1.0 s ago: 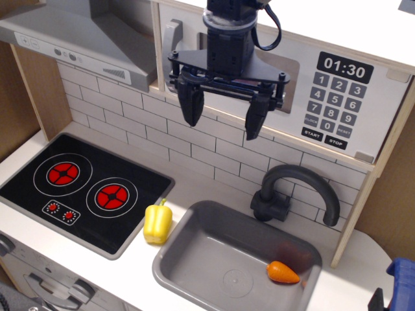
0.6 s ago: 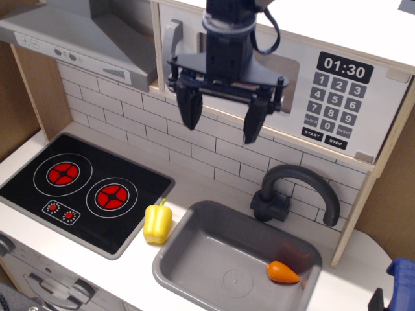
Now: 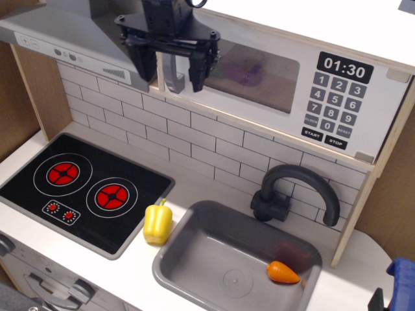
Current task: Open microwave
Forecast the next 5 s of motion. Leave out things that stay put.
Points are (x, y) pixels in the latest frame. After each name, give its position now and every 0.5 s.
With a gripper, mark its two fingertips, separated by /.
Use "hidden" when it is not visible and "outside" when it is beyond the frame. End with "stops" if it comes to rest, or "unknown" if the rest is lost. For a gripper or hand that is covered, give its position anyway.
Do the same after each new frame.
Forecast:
white microwave door: (275, 83) (275, 83) (275, 83) (274, 85) (269, 93) (262, 103) (260, 105) (260, 105) (257, 111) (276, 158) (315, 213)
black two-finger gripper: (147, 80)/(197, 91) (142, 68)/(188, 77) (152, 68)/(189, 79) (153, 72)/(168, 77) (139, 91)/(154, 98) (89, 115)/(126, 133) (45, 98)/(94, 110) (59, 67)/(109, 72) (121, 86)/(170, 87) (162, 155)/(217, 164) (215, 211)/(275, 228)

